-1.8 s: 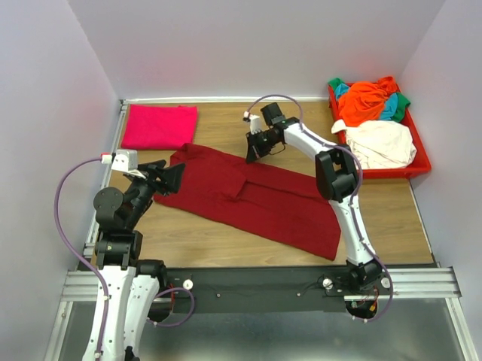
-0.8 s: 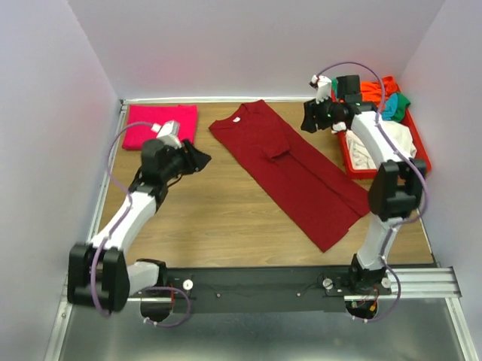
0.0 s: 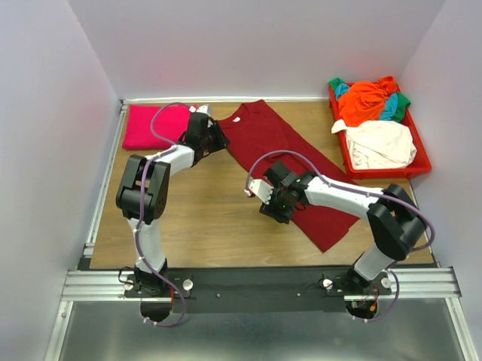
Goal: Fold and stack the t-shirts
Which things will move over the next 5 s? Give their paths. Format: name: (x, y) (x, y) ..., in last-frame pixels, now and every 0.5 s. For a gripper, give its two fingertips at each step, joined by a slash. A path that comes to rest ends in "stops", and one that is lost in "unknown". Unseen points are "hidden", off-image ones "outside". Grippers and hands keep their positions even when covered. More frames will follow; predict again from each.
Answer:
robot's left gripper: (223, 143)/(228, 142) (224, 143)/(229, 141) (209, 132)/(215, 131) (156, 104)/(183, 106) (203, 139)/(215, 137) (225, 143)/(229, 142) (223, 144)/(226, 143) (220, 137)/(221, 137) (209, 127)/(217, 126) (243, 177)/(251, 178) (279, 238)/(286, 235)
robot's right gripper: (279, 220)/(282, 208) (283, 214)/(284, 211) (262, 209)/(262, 209) (227, 217)/(228, 210) (291, 189)/(298, 178) (310, 187)/(318, 179) (308, 185)/(316, 177) (308, 185)/(316, 176) (299, 195)/(304, 185) (315, 186)/(326, 178) (317, 184)/(328, 177)

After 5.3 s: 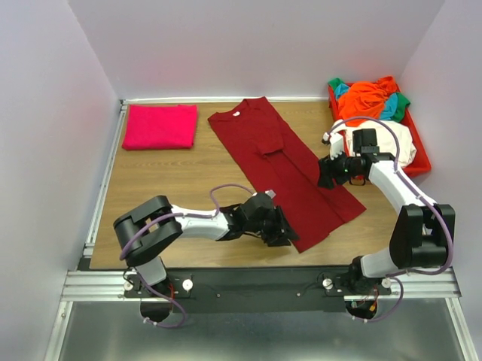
dark red t-shirt: (284, 171) (284, 171) (284, 171) (280, 173) (271, 180) stops
robot's left gripper: (291, 243)/(299, 239) (287, 244)/(294, 240) (289, 237)/(289, 237) (279, 235)/(279, 235) (251, 239)/(251, 239) (253, 218)/(261, 220) (272, 236)/(277, 252) (272, 248)/(280, 264) (271, 249)/(277, 259) (275, 252)/(275, 252) (275, 253)/(275, 253)
robot's right gripper: (318, 184)/(329, 176) (318, 184)/(329, 176) (318, 184)/(329, 176) (318, 184)/(330, 176) (316, 184)/(327, 176) (312, 200)/(320, 181) (325, 246)/(317, 222) (330, 246)/(322, 227) (326, 244)/(319, 227) (327, 242)/(323, 232) (329, 244)/(323, 231)

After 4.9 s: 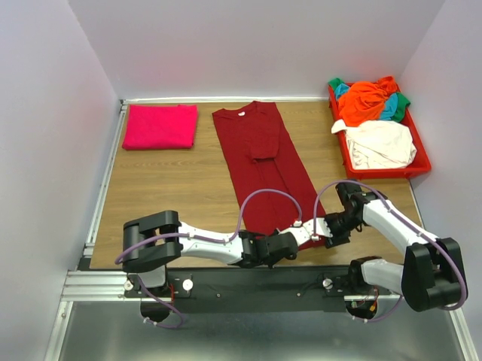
dark red t-shirt: (271, 180) (270, 181) (266, 165) (263, 150) (260, 148) (258, 147) stops
robot's left gripper: (275, 252)/(275, 252) (276, 254)/(276, 254) (266, 208)/(266, 208) (249, 148)/(249, 148) (238, 140)/(238, 140) (204, 115)/(225, 122) (225, 141)/(236, 158) (246, 174)/(248, 191) (244, 176)/(245, 193) (246, 178)/(246, 195) (246, 181)/(246, 190)
robot's right gripper: (329, 244)/(322, 230) (326, 236)/(326, 236) (315, 199)/(315, 199) (291, 142)/(291, 142) (282, 133)/(282, 133) (279, 125)/(293, 110) (291, 171)/(290, 149) (296, 184)/(292, 166) (295, 180)/(292, 165) (295, 175)/(294, 169) (294, 172)/(294, 172)

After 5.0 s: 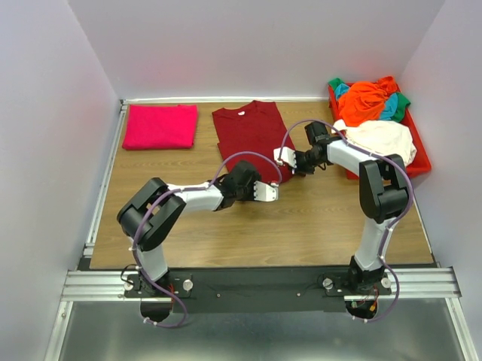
dark red t-shirt: (255, 146) (269, 161) (275, 184) (272, 167) (271, 151) (274, 153) (279, 177) (284, 177) (289, 169) (293, 153) (289, 161)
robot's left gripper: (246, 181)/(246, 190) (254, 199)/(254, 199) (262, 221)/(262, 221) (250, 149)/(250, 149) (248, 134)/(248, 134) (250, 163)/(250, 163) (263, 216)/(263, 216) (266, 219)/(266, 219) (266, 145)/(266, 145) (269, 135)/(269, 135) (262, 162)/(262, 162)
robot's right gripper: (294, 172)/(294, 172) (303, 192)/(303, 192) (315, 212)/(315, 212) (300, 149)/(300, 149) (294, 135)/(294, 135) (300, 152)/(300, 152) (320, 216)/(320, 216) (327, 213)/(327, 213) (324, 153)/(324, 153) (319, 139)/(319, 139) (320, 162)/(320, 162)

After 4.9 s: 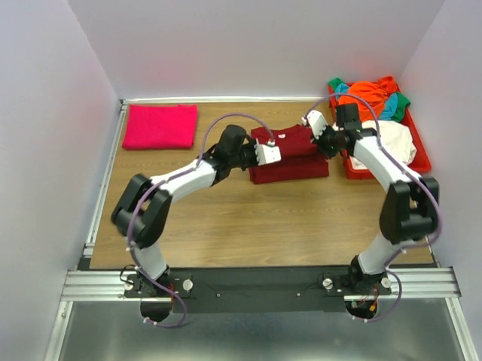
dark red t-shirt: (289, 155) (289, 186) (291, 191) (285, 168) (284, 161) (283, 153) (283, 153) (283, 153) (283, 153) (283, 153) (254, 154)
robot's left gripper: (261, 155)/(261, 155) (269, 228)/(269, 228) (271, 223)/(271, 223) (259, 144)/(259, 144) (260, 136)/(260, 136) (244, 128)/(254, 141) (217, 118)/(237, 125) (236, 149)/(250, 147) (243, 154)/(256, 148) (253, 151)/(253, 151) (232, 141)/(232, 141)
robot's right gripper: (320, 151)/(320, 151) (332, 215)/(332, 215) (337, 210)/(337, 210) (318, 150)/(318, 150) (315, 142)/(315, 142) (305, 138)/(322, 125) (303, 126)/(322, 115) (302, 151)/(319, 138) (309, 164)/(326, 153) (312, 167)/(328, 156) (315, 166)/(332, 155)

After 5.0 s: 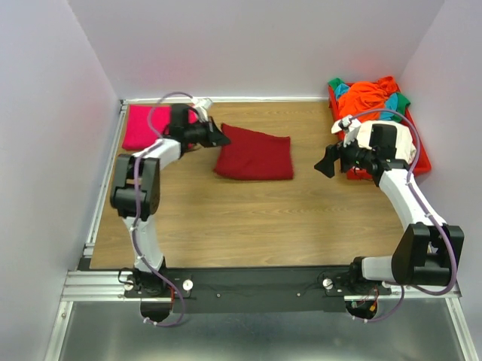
dark red t-shirt: (255, 154) (215, 137) (198, 119) (193, 107) (183, 105) (176, 101) (171, 102) (166, 104) (161, 112) (164, 98) (196, 76)
robot's left gripper: (231, 141)/(231, 141) (204, 117)/(204, 117) (189, 101)/(189, 101) (184, 87)/(184, 87) (175, 87)/(175, 87) (168, 82)/(168, 82) (163, 82)/(163, 82) (156, 84)/(156, 84) (142, 93)/(142, 93) (150, 82)/(150, 82) (186, 54)/(186, 54)

